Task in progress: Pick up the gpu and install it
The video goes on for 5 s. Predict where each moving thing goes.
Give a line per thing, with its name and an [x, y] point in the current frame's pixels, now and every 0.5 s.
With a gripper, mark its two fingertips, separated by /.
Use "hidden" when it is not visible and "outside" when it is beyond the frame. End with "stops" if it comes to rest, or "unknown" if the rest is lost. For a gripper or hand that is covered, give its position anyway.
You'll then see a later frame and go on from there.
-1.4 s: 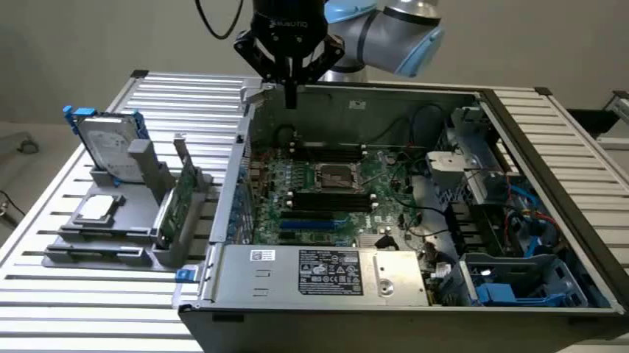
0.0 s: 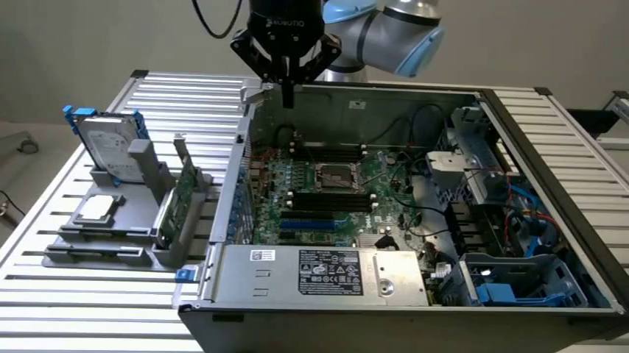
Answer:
gripper: [288, 104]/[288, 104] [272, 104]/[271, 104] [255, 105]/[254, 105] [238, 106]/[238, 106] [221, 108]/[221, 108] [205, 110]/[205, 110] [189, 111]/[189, 111] [173, 114]/[172, 114] [163, 116]/[163, 116] stops

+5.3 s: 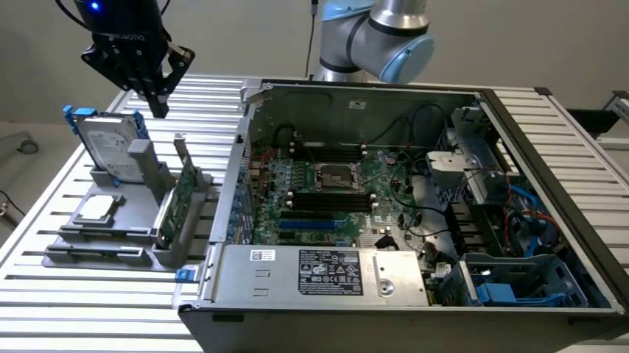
gripper: [163, 116]/[162, 116] [166, 116]/[159, 115] [172, 117]/[152, 116] [173, 127]/[149, 126] [173, 137]/[149, 136] [172, 148]/[149, 146] [172, 157]/[148, 156] [168, 162]/[144, 161] [164, 167]/[141, 166] [166, 171]/[143, 170] [168, 174]/[146, 174]

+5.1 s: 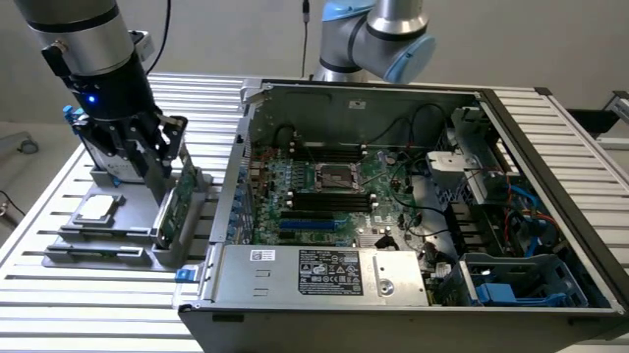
gripper: [169, 175]/[146, 174] [171, 179]/[149, 178] [173, 183]/[152, 183] [175, 188]/[153, 188] [177, 192]/[156, 192] [179, 196]/[158, 196] [182, 200]/[161, 200] stops

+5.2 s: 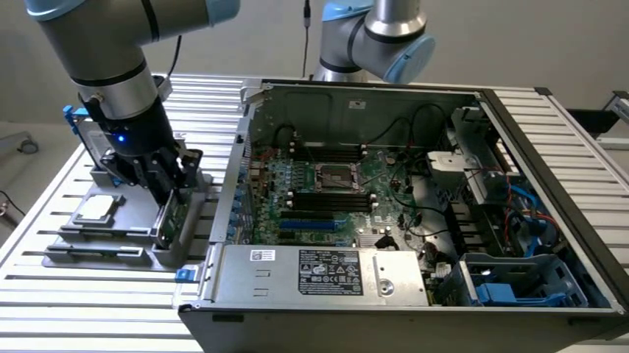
green graphics card: [177, 203] [177, 203] [176, 203] [176, 203] [174, 198] [171, 193] [168, 187] [165, 181] [161, 170] [157, 158] [153, 146]
gripper: [185, 201]/[164, 201] [184, 201]/[165, 201] [182, 201]/[167, 201] [180, 201]/[170, 201] [179, 199]/[169, 199] [177, 193]/[167, 193] [174, 184]/[164, 184] [170, 174]/[159, 174] [165, 163]/[154, 163] [161, 151]/[149, 151] [157, 139]/[144, 139]

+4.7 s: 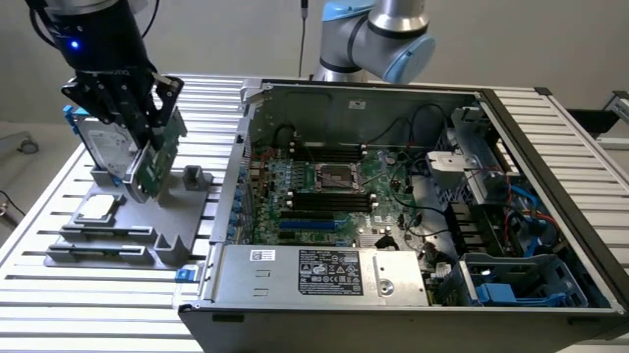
green graphics card: [155, 153] [152, 142] [154, 132] [163, 124] [172, 115] [189, 114] [208, 115] [226, 116] [244, 117] [262, 119] [281, 123]
gripper: [159, 146]/[147, 146] [155, 133]/[143, 133] [154, 119]/[141, 119] [164, 109]/[150, 109] [178, 100]/[164, 99] [196, 98]/[182, 98] [215, 98]/[201, 97] [234, 98]/[220, 97] [253, 98]/[240, 97] [272, 99]/[259, 98] [291, 101]/[278, 100]

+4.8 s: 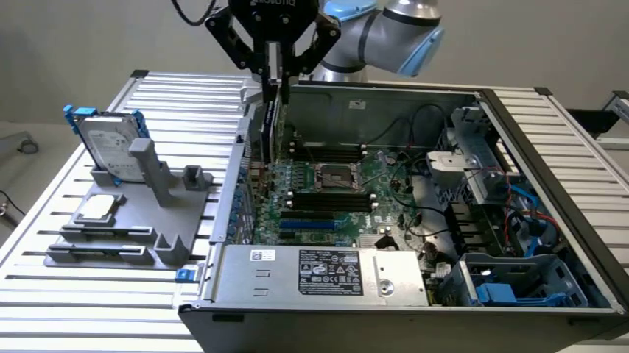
green graphics card: [273, 121] [292, 126] [311, 130] [330, 135] [349, 140] [359, 143] [363, 146] [367, 148] [371, 150] stops
gripper: [284, 100]/[270, 99] [302, 105]/[289, 104] [321, 111]/[308, 111] [338, 118]/[326, 117] [355, 123]/[343, 123] [371, 129]/[359, 128] [377, 133]/[365, 133] stops

